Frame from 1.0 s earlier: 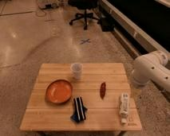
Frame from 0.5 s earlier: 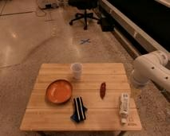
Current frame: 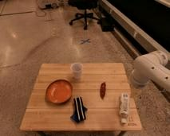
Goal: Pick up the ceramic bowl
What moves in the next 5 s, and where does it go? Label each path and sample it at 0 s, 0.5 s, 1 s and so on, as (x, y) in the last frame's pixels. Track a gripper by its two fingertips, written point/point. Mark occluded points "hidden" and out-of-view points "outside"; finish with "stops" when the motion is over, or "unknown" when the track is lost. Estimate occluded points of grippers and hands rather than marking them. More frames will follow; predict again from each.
robot's right gripper: (130, 98)/(126, 83) (130, 98)/(126, 83) (130, 98)/(126, 83) (125, 97)/(120, 81) (109, 95)/(101, 80) (93, 93)/(83, 81) (82, 95)/(71, 85) (74, 98)/(63, 89) (72, 97)/(60, 89) (75, 94)/(64, 86) (78, 97)/(67, 90)

